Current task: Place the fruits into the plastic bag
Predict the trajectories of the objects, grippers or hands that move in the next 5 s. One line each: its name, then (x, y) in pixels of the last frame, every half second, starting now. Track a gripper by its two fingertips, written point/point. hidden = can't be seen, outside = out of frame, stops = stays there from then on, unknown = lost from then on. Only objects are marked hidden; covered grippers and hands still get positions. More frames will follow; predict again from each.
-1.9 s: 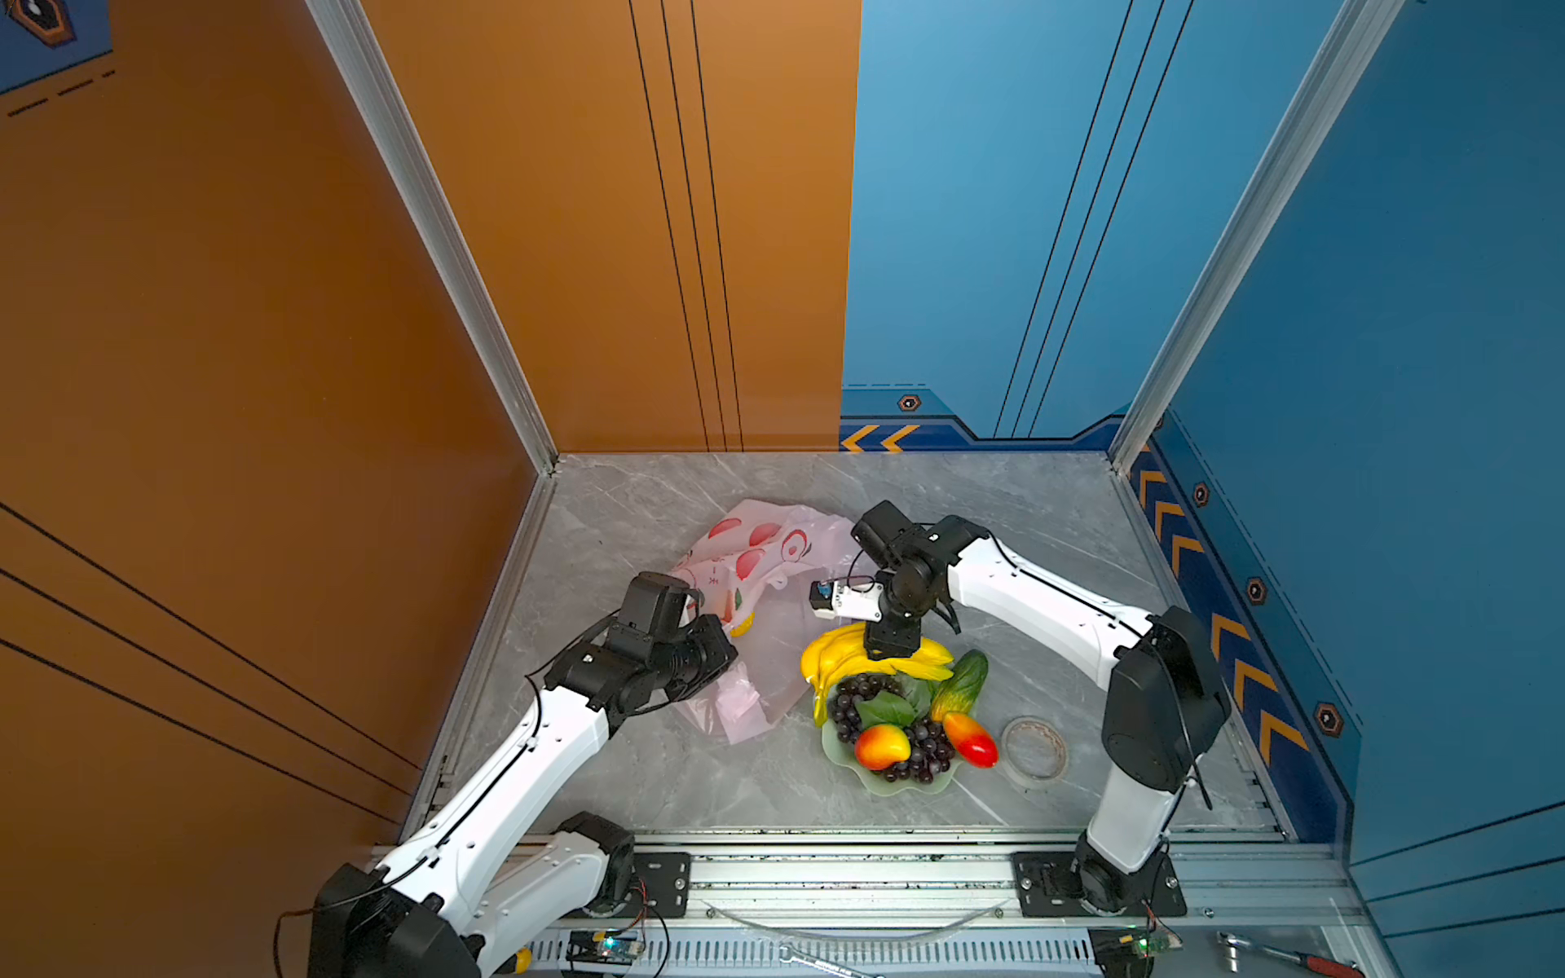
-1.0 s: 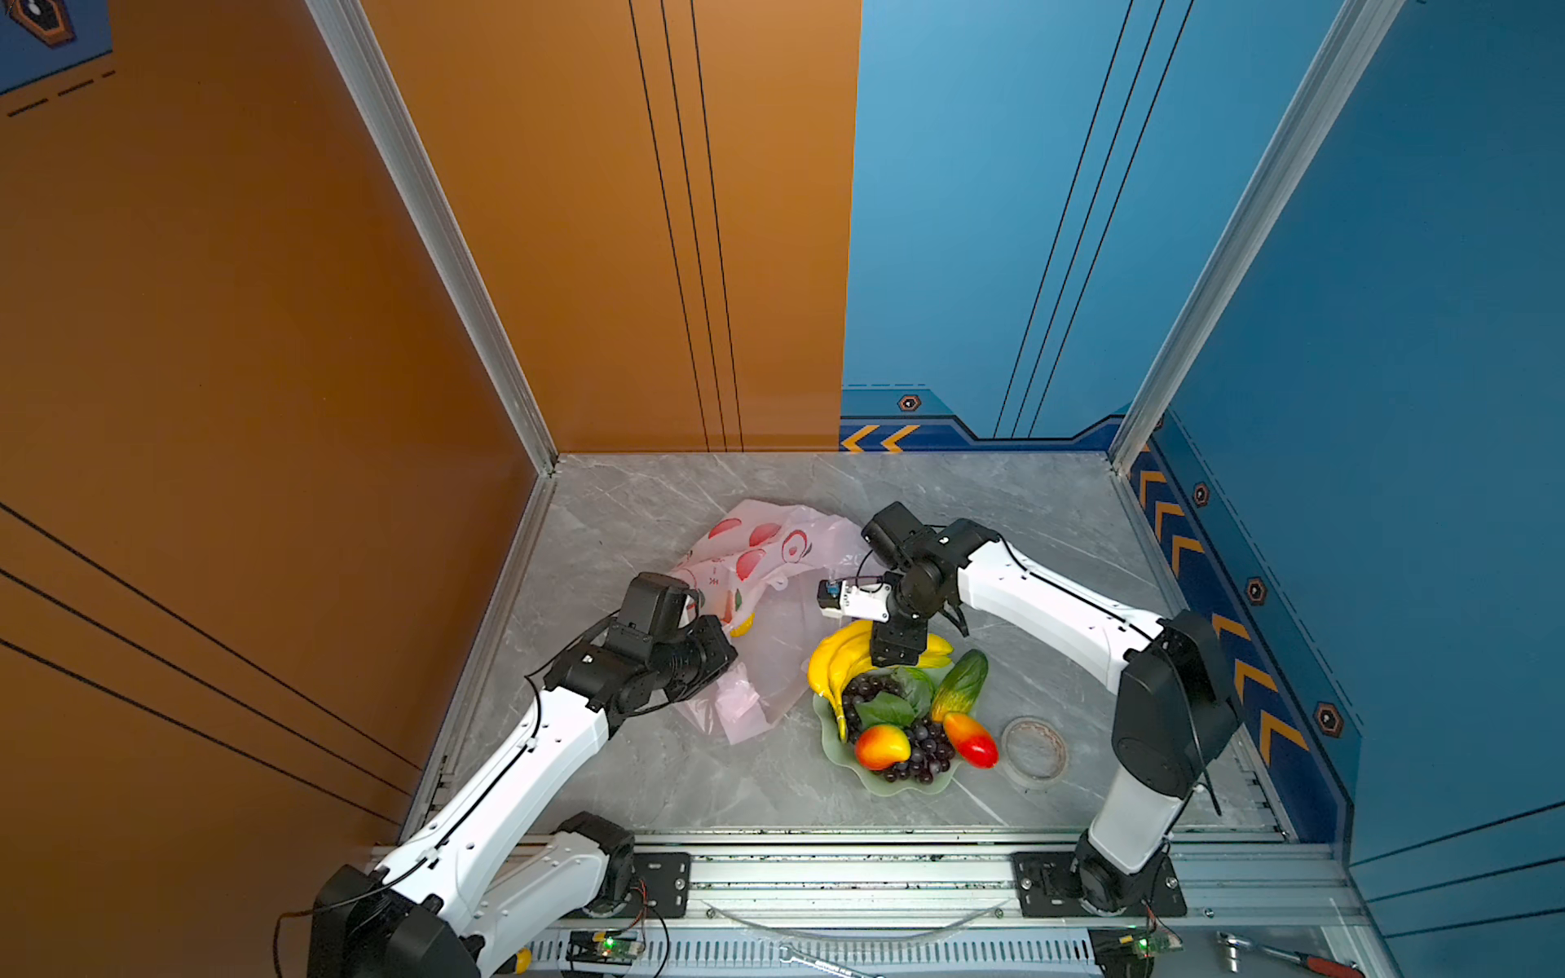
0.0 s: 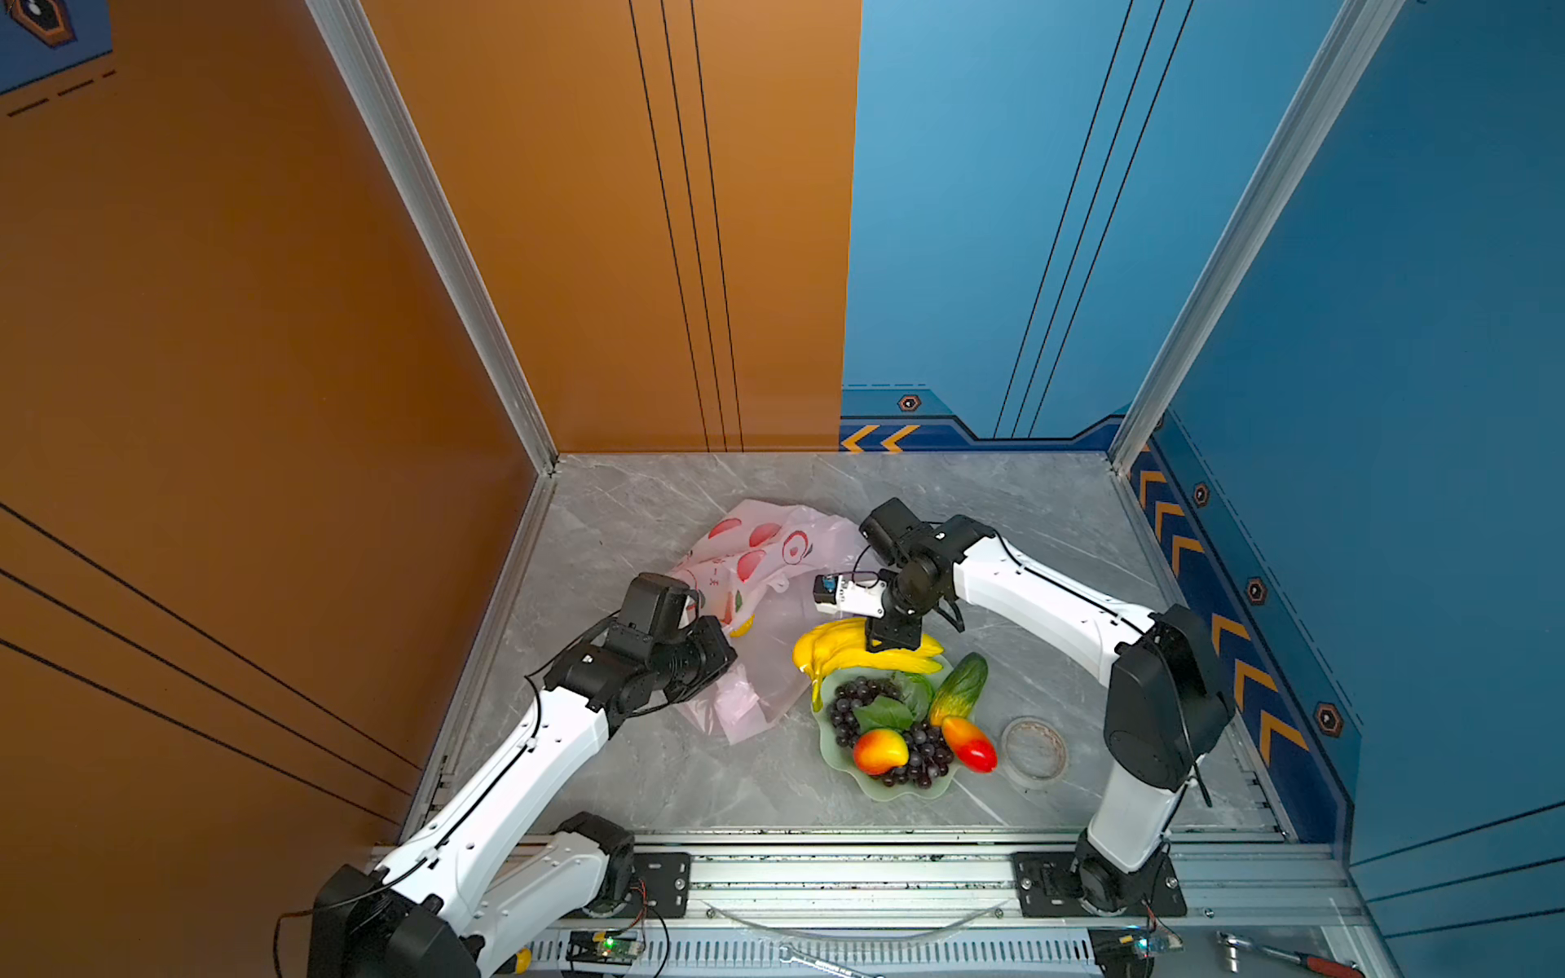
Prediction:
yellow banana bunch: (861, 650) (855, 607) (844, 596) (833, 642) (809, 685) (787, 662) (778, 633) (781, 601) stops
right gripper: (873, 648)/(905, 645) (864, 608)/(887, 618) (845, 595)/(863, 611) (833, 644)/(856, 653) (821, 696)/(847, 693) (803, 675)/(829, 673) (786, 634)/(812, 639) (792, 587)/(815, 602) (791, 578)/(817, 595) (790, 569)/(819, 588) (836, 596)/(859, 620)

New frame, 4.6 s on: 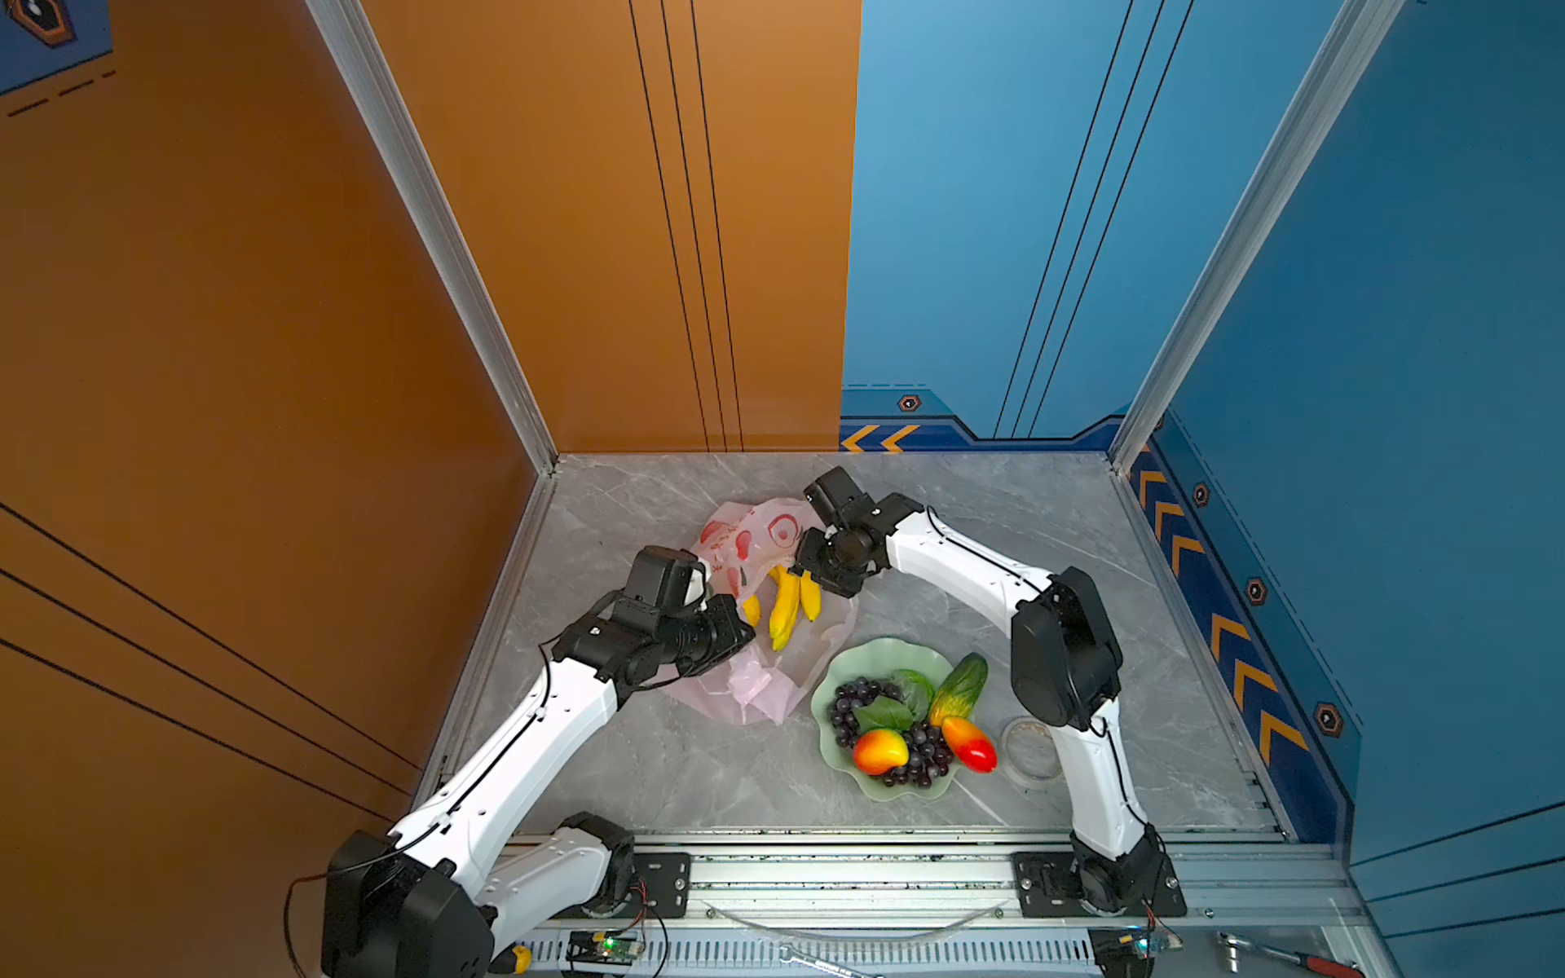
red-orange elongated fruit: (968, 743) (968, 743) (968, 743) (968, 743) (968, 743) (968, 743) (967, 743) (964, 731) (960, 700) (936, 668) (836, 636)
right gripper: (790, 567)/(819, 587) (847, 603)/(869, 629) (905, 639)/(919, 671) (953, 676)/(959, 712) (963, 716)/(959, 753) (959, 710)/(956, 749) (960, 715)/(951, 745) (960, 707)/(945, 731) (958, 678)/(942, 701) (936, 649)/(919, 670) (834, 616)/(819, 636)

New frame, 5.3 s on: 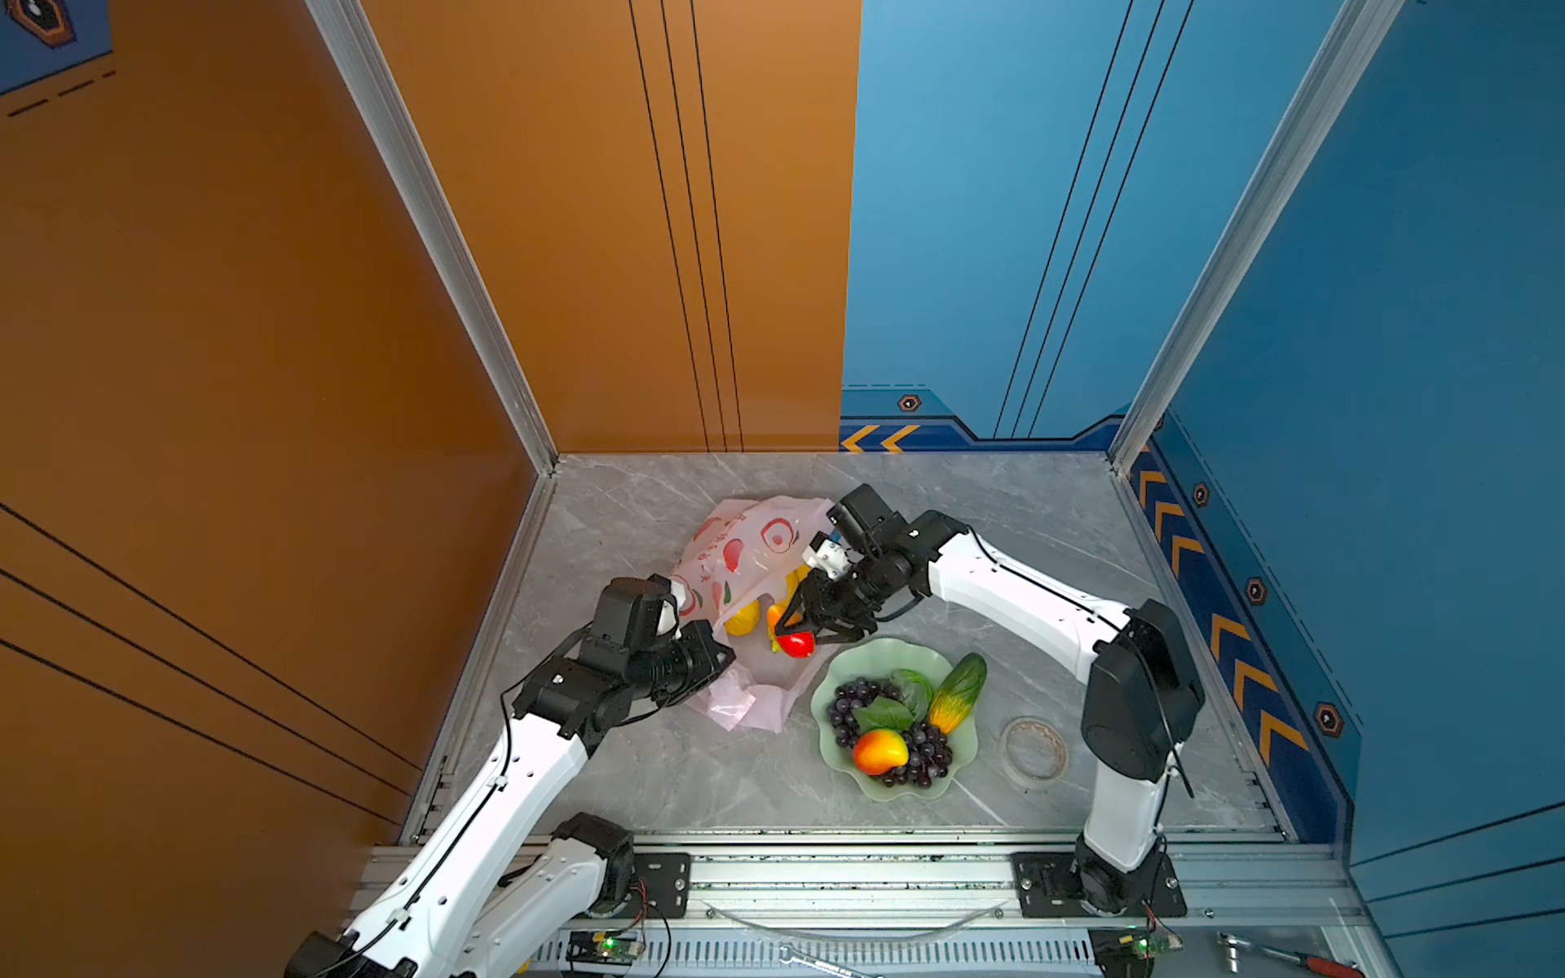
red-orange elongated fruit: (790, 631) (765, 619) (765, 602) stops
right gripper: (790, 611)/(775, 631) (763, 599)/(748, 619) (762, 583)/(751, 602) (758, 568)/(751, 589) (749, 560)/(742, 588) (748, 557)/(740, 587) (808, 603)/(810, 633) (853, 684)/(879, 717) (853, 737)/(893, 765) (847, 756)/(891, 777) (848, 752)/(890, 770)

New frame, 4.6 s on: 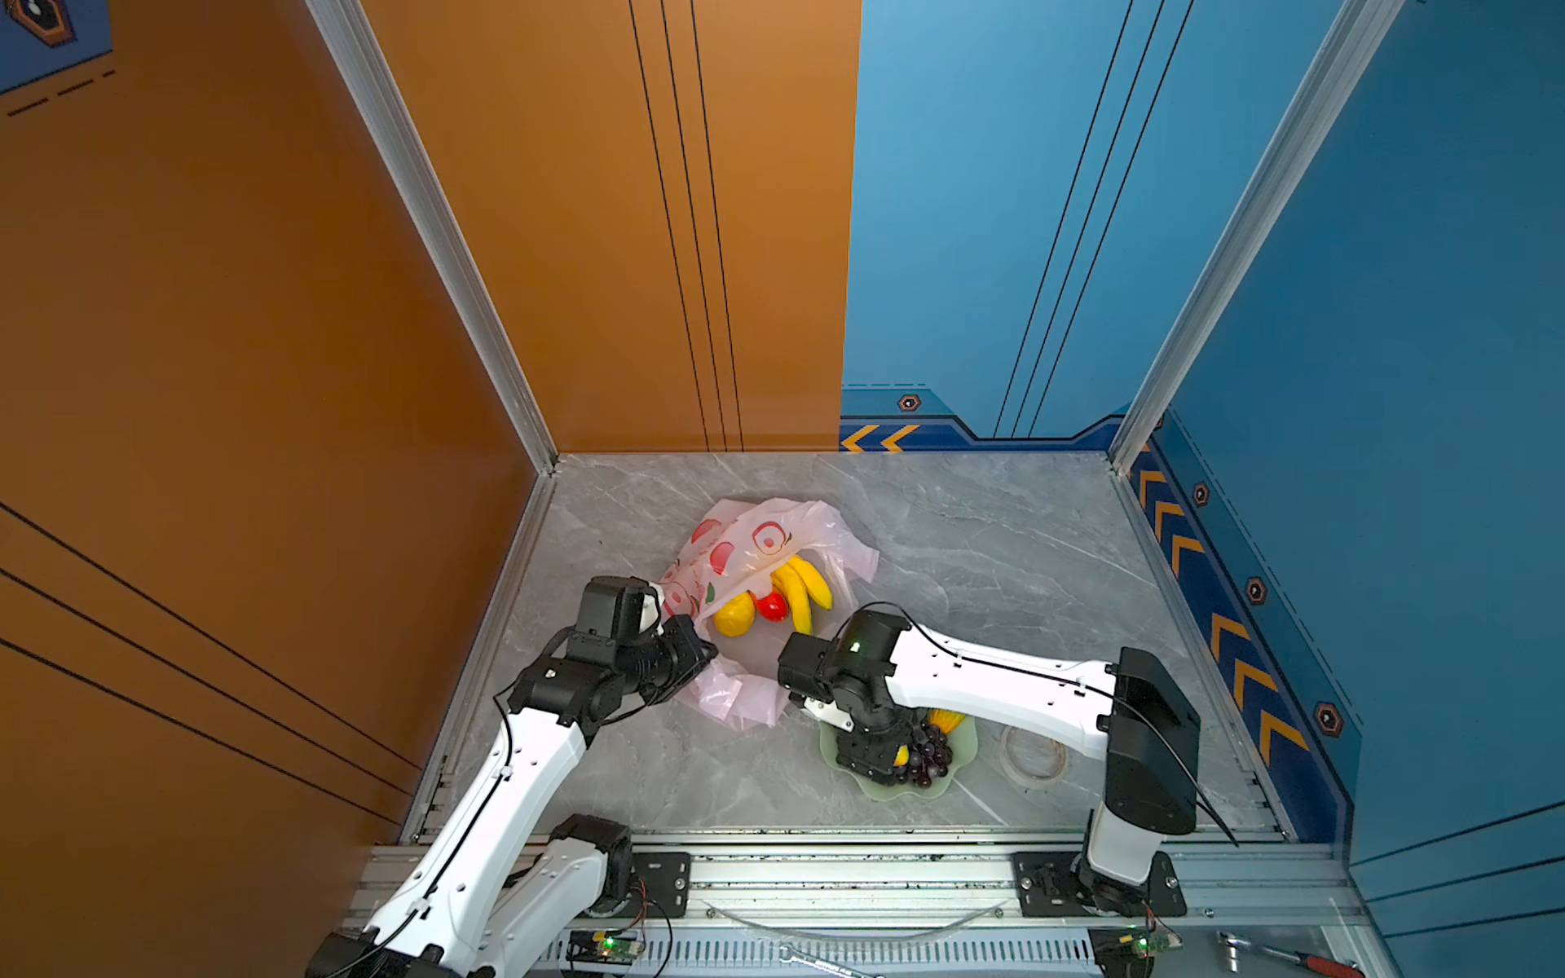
red-yellow round mango: (880, 751) (880, 746) (880, 740) (886, 704) (895, 648) (874, 604) (786, 601) (746, 590) (735, 583) stops
right gripper: (846, 758)/(890, 778) (848, 751)/(890, 768) (850, 744)/(890, 759) (862, 703)/(899, 723) (879, 641)/(913, 668) (866, 594)/(894, 629) (777, 589)/(804, 624) (740, 579)/(761, 608) (730, 573)/(749, 597) (721, 566)/(741, 587) (709, 572)/(739, 589)

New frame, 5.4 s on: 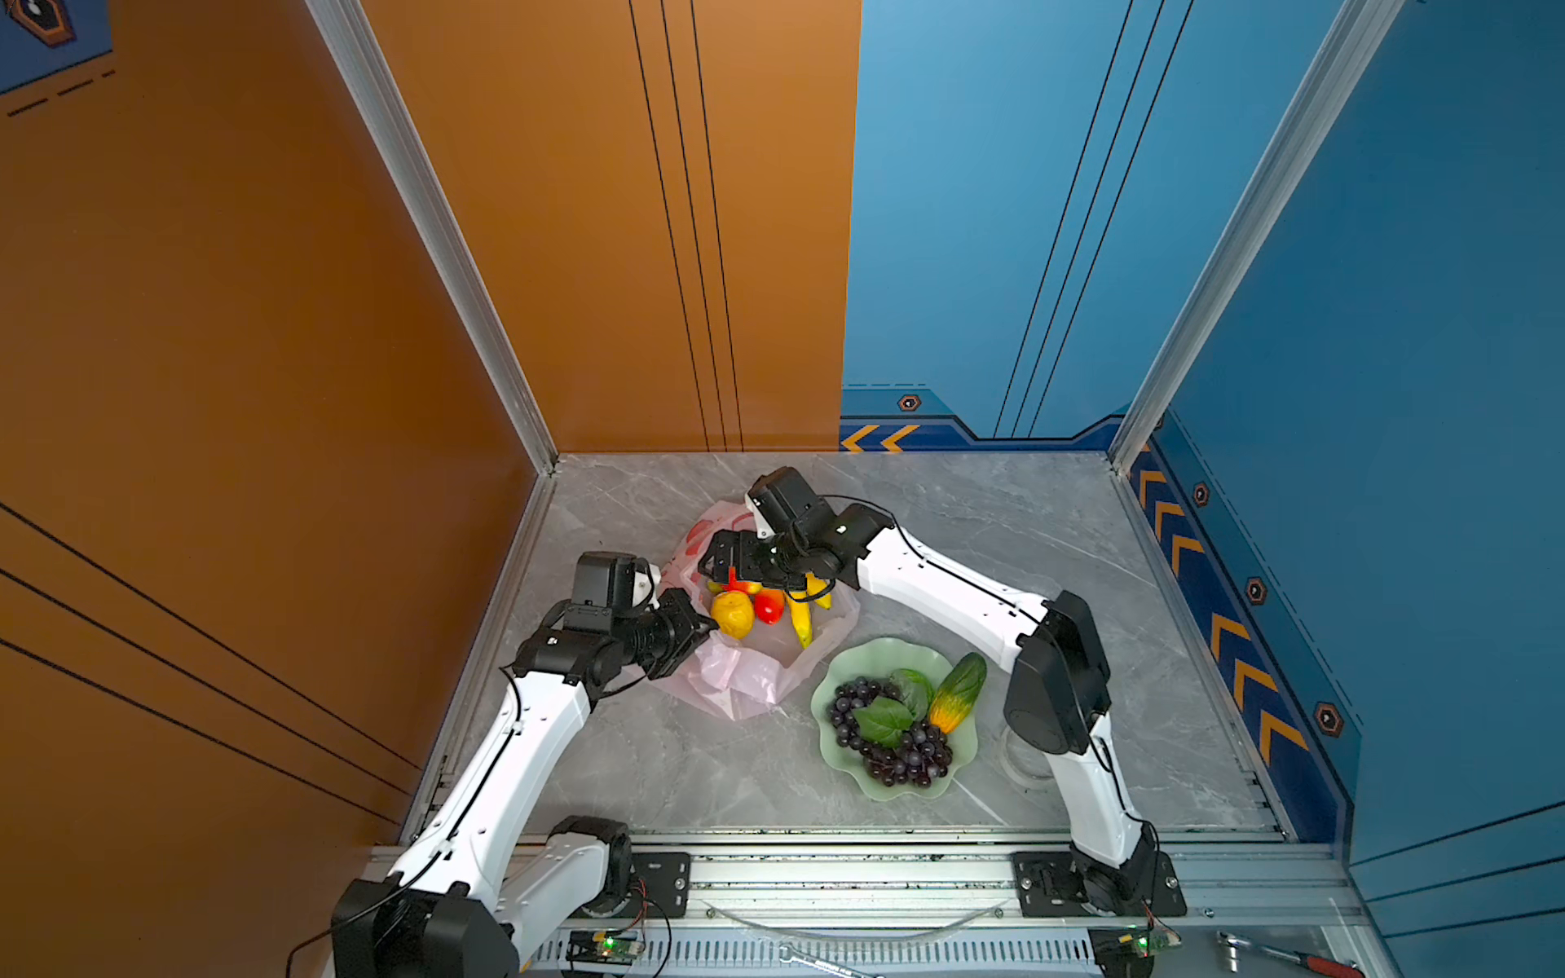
left gripper: (714, 621)/(716, 628) (710, 625)/(713, 632) (708, 629)/(710, 636) (707, 638)/(709, 645) (708, 651)/(710, 659) stops
right gripper: (699, 567)/(731, 579) (747, 548)/(764, 574) (843, 536)/(854, 569) (942, 589)/(949, 622) (973, 642)/(978, 672) (970, 661)/(977, 691) (956, 655)/(972, 687) (946, 658)/(978, 687) stops

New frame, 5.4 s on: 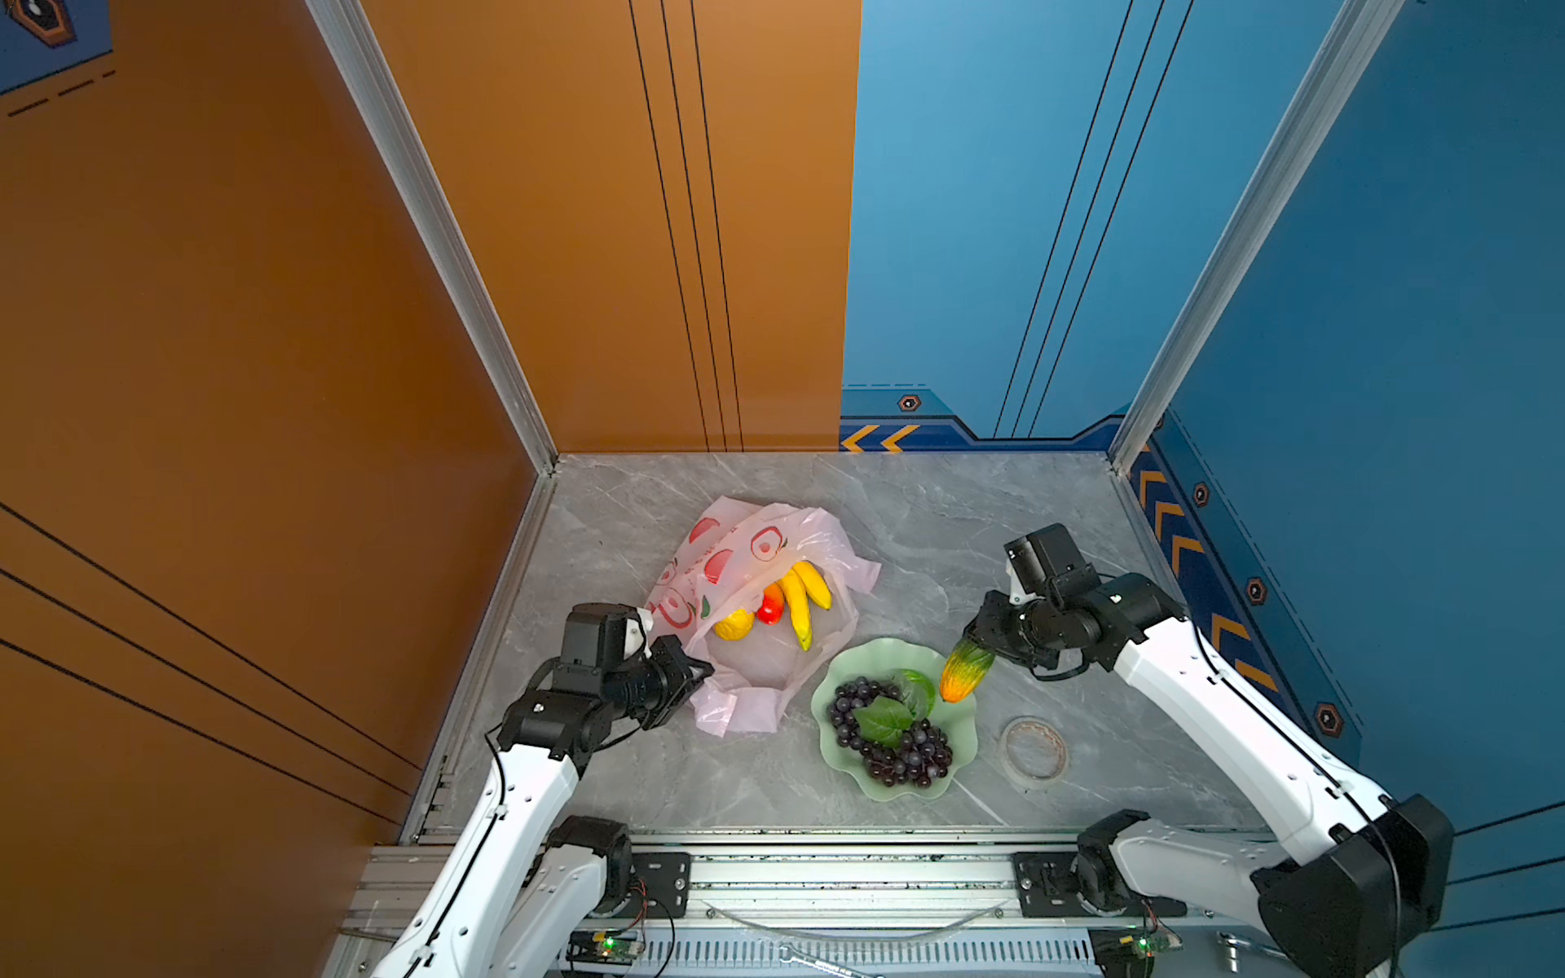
green-yellow papaya: (968, 663) (929, 626) (853, 616) (800, 626) (763, 641) (742, 654) stops
pink plastic bag: (760, 604) (760, 604) (758, 606) (751, 609) (745, 613) (740, 617) (734, 621) (734, 621) (742, 619) (751, 615) (756, 614)
right gripper: (963, 631)/(985, 653) (929, 594)/(951, 616) (851, 584)/(873, 606) (797, 594)/(819, 616) (759, 611)/(781, 632) (734, 631)/(759, 648) (722, 645)/(751, 659) (717, 643)/(753, 660) (748, 596)/(778, 611) (800, 561)/(827, 577) (829, 560)/(858, 577)

